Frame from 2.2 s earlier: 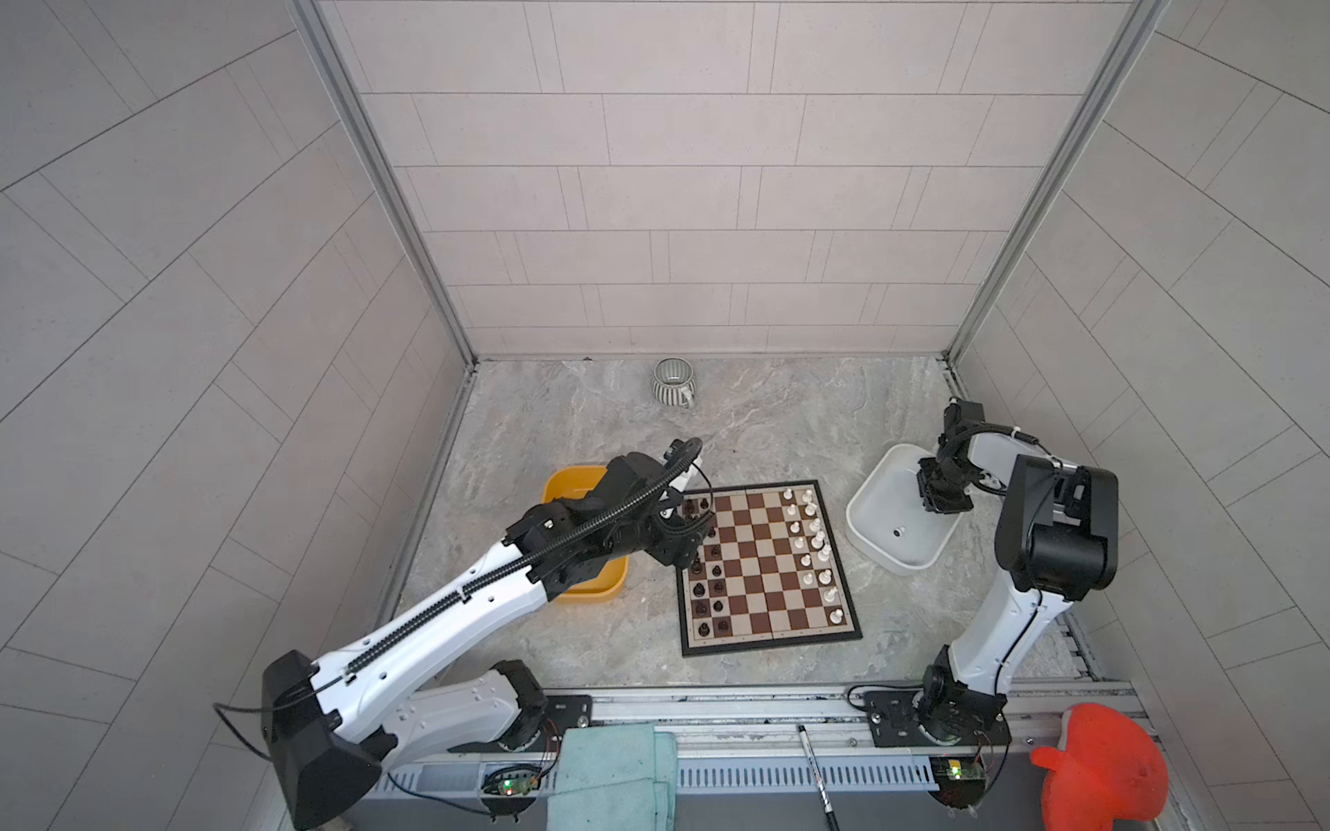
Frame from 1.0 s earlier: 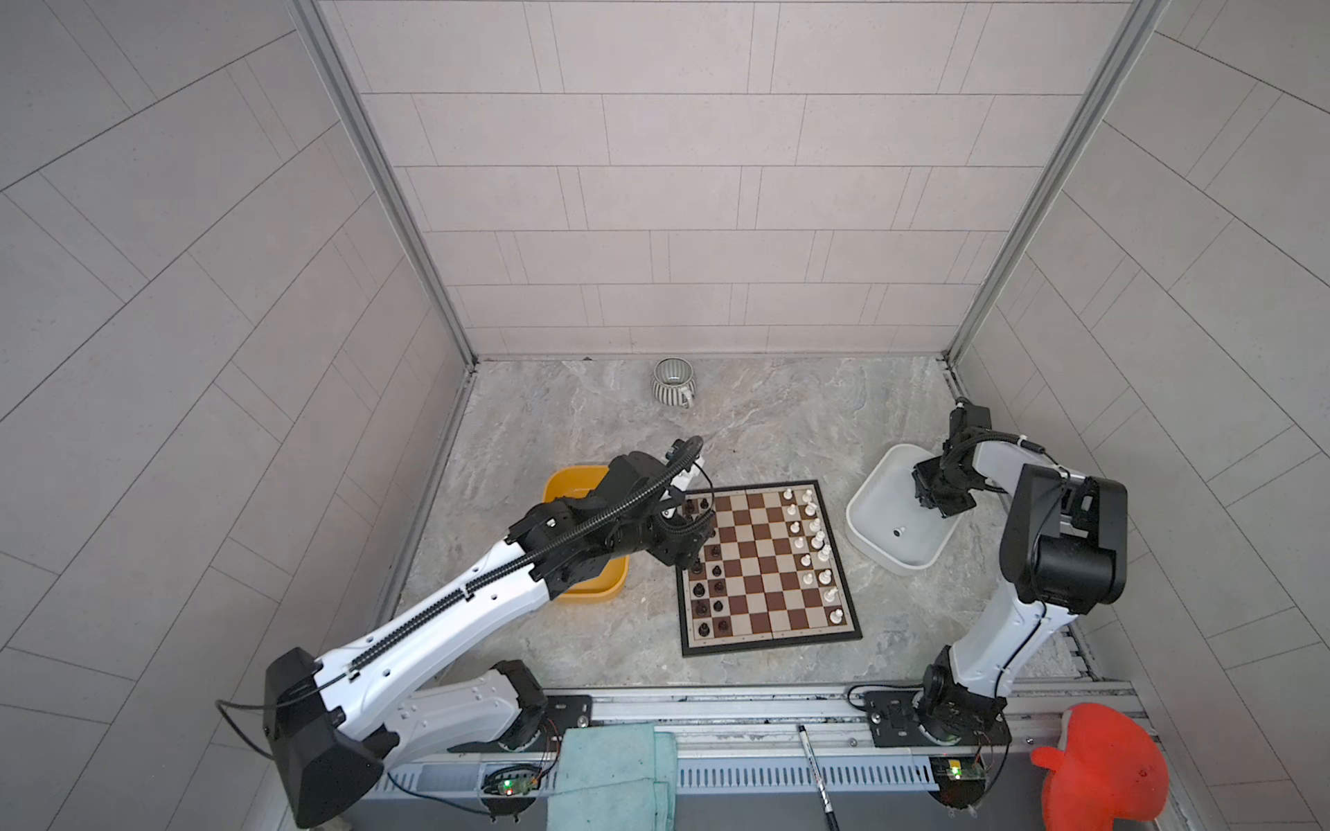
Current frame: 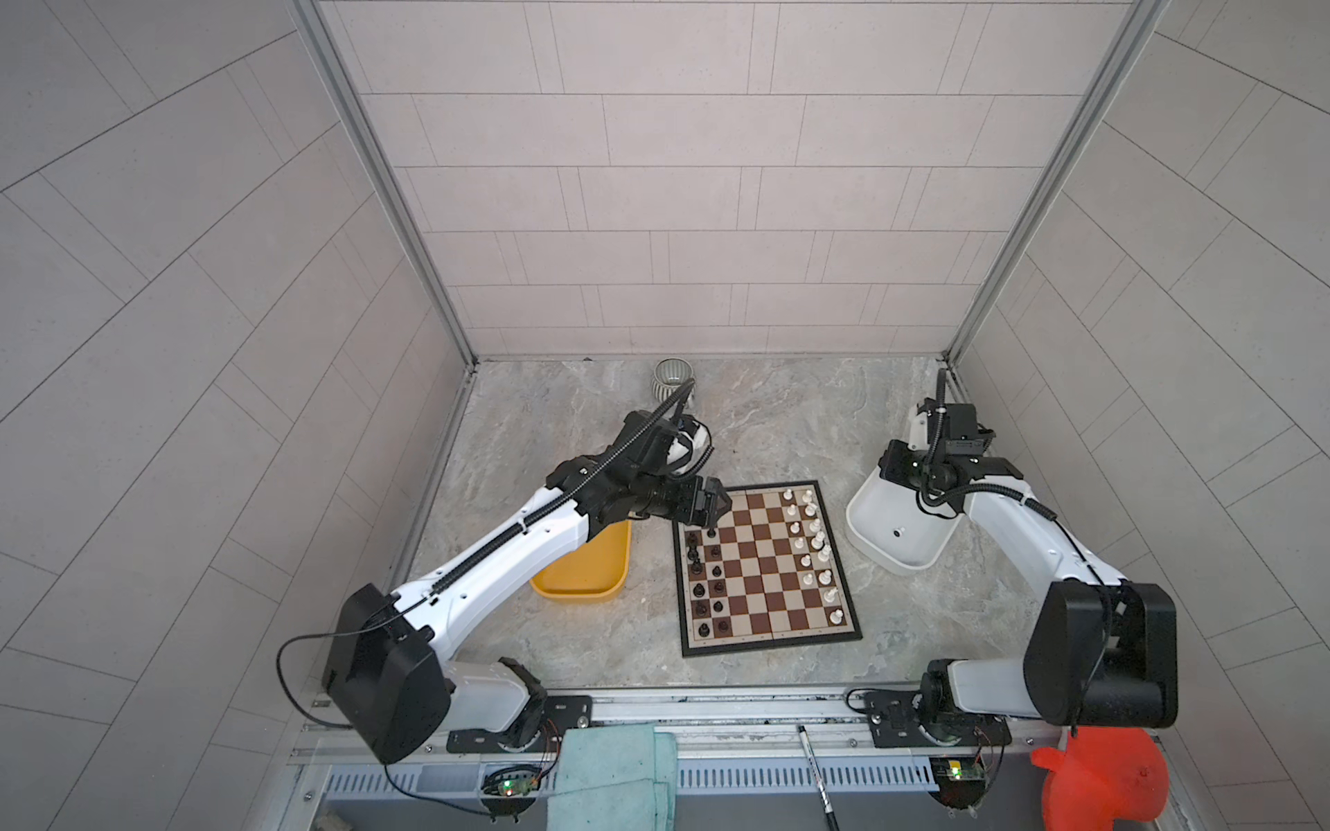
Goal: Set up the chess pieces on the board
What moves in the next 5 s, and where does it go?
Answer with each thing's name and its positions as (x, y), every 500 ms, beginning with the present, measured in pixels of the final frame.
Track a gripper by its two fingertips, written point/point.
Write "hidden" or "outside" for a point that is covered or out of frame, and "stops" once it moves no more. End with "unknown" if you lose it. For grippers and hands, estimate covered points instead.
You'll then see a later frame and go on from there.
left gripper: (717, 526)/(731, 501) (719, 497)/(731, 483) (742, 493)/(750, 483) (762, 491)/(767, 485) (767, 490)/(769, 486) (761, 493)/(765, 488) (777, 523)/(781, 517) (811, 577)/(817, 571) (827, 602)/(833, 596) (826, 604)/(834, 595) (819, 598)/(835, 581)
right gripper: (881, 461)/(883, 472) (813, 462)/(818, 469) (771, 482)/(776, 488) (762, 490)/(766, 497) (761, 488)/(765, 498) (791, 455)/(812, 489) (828, 449)/(854, 489) (868, 470)/(888, 498) (886, 480)/(904, 503) (885, 480)/(904, 503) (892, 485)/(913, 509)

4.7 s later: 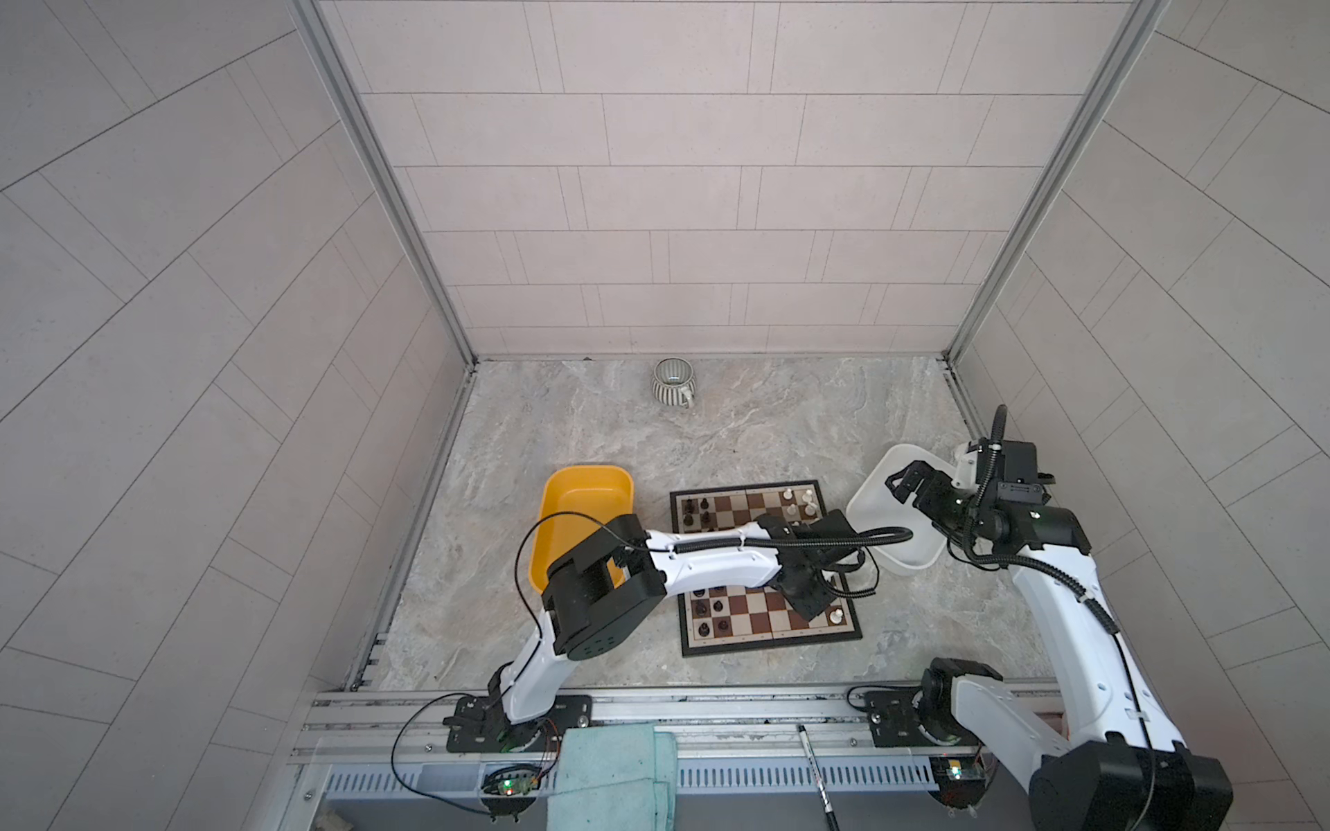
left gripper: (825, 605)/(835, 594) (815, 593)/(835, 569) (753, 582)/(783, 548) (729, 585)/(756, 546) (726, 577)/(751, 543) (725, 573)/(750, 538) (725, 565)/(750, 530) (719, 536)/(738, 509) (727, 482)/(738, 472) (744, 501)/(752, 492) (753, 510)/(760, 502)
right gripper: (885, 480)/(904, 503) (899, 489)/(920, 515) (900, 479)/(927, 510) (898, 494)/(925, 518) (886, 520)/(909, 535) (889, 530)/(900, 536) (887, 521)/(896, 528) (873, 488)/(877, 497) (781, 486)/(785, 492) (754, 513)/(758, 519) (753, 512)/(757, 518)

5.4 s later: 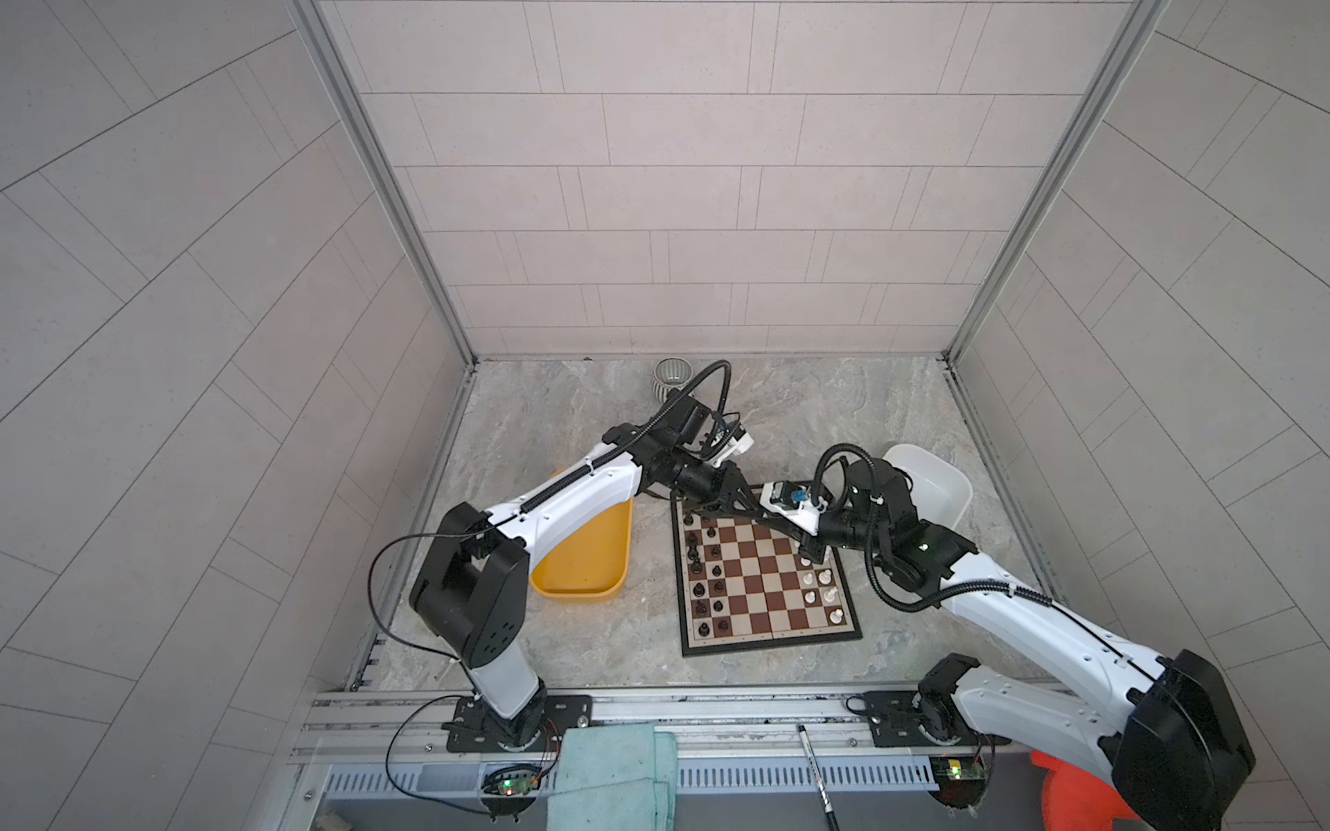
left gripper: (761, 517)/(767, 509) (761, 514)/(765, 509) (761, 512)/(765, 507) (759, 509)/(763, 504) (768, 518)/(773, 511) (774, 532)/(778, 524) (809, 596)/(815, 587) (823, 621)/(829, 613) (820, 625)/(830, 613) (776, 626)/(805, 600) (625, 543)/(655, 528)
right gripper: (752, 511)/(756, 517) (755, 510)/(759, 516) (756, 506)/(761, 518) (762, 501)/(766, 523) (783, 499)/(786, 531) (817, 486)/(852, 532) (872, 485)/(892, 520) (891, 484)/(908, 515) (889, 484)/(906, 515) (889, 484)/(903, 516) (886, 485)/(890, 519)

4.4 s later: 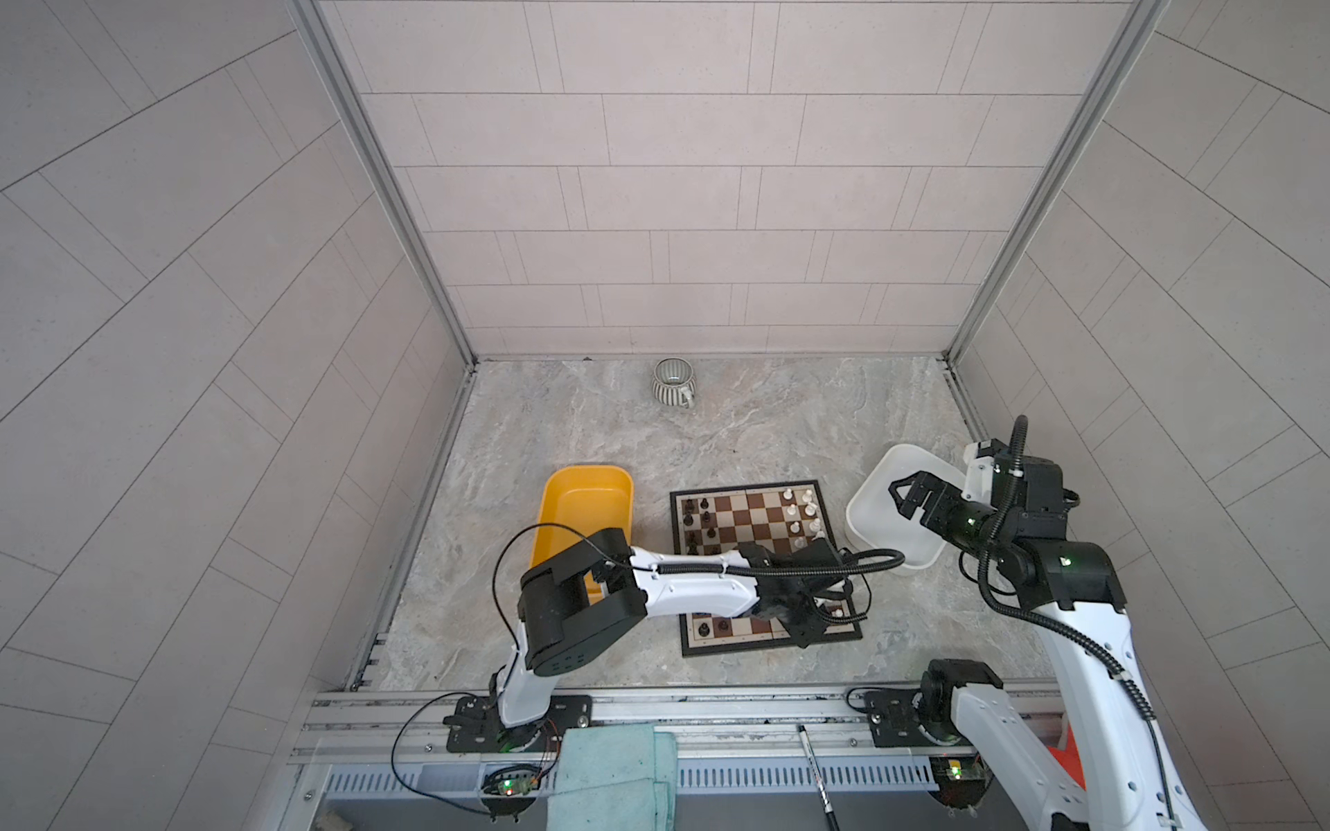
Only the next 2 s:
left gripper: (806, 642)/(835, 615) (656, 560)/(685, 542) (505, 478)/(534, 470) (496, 486)/(524, 479) (488, 492)/(515, 486)
right gripper: (889, 484)/(906, 515) (886, 485)/(893, 518) (883, 486)/(879, 521) (871, 477)/(869, 513) (860, 470)/(860, 507)

